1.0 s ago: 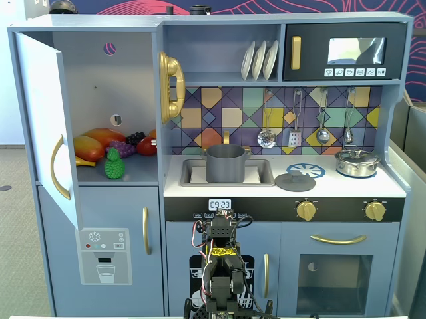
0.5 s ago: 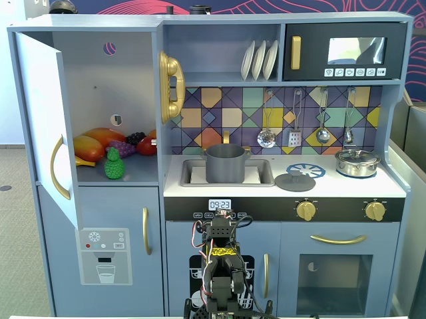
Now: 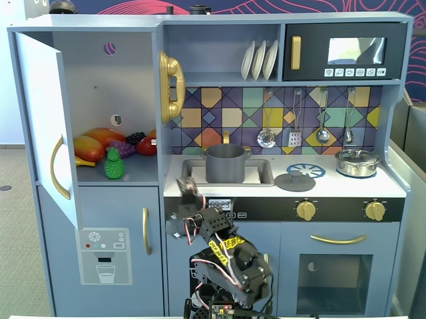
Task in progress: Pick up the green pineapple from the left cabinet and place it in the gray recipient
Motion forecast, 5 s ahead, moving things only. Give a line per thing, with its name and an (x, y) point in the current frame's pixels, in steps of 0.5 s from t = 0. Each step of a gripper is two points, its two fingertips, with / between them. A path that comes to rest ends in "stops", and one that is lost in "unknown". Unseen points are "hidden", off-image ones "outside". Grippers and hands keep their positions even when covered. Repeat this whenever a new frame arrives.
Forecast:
green toy pineapple: (114, 165) (114, 165) (114, 165) (114, 165) (114, 165) (114, 165) (114, 165) (113, 164) (118, 158) (151, 140) (185, 125)
black robot gripper: (177, 178)/(186, 177) (150, 182)/(158, 181) (123, 186)/(129, 185) (112, 181)/(120, 178) (107, 177)/(128, 168) (102, 175)/(129, 163) (98, 172)/(126, 160) (95, 169)/(122, 158) (102, 160)/(123, 154) (136, 141)/(156, 137) (171, 125)/(190, 123)

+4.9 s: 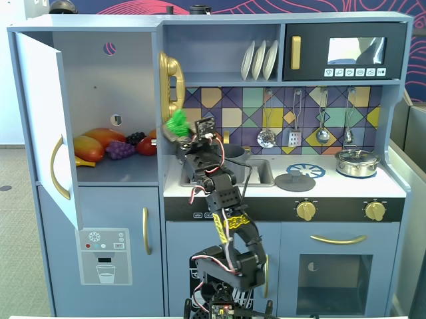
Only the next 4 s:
green toy pineapple: (178, 126) (212, 121) hidden hidden hidden hidden (227, 165) stops
black robot gripper: (163, 126)/(182, 124) (202, 118)/(222, 119) (212, 136)/(231, 136) (213, 136)/(237, 136) (214, 137)/(242, 137) (218, 167)/(240, 167) (223, 204)/(236, 204) (221, 216)/(227, 216) (221, 217)/(226, 217)

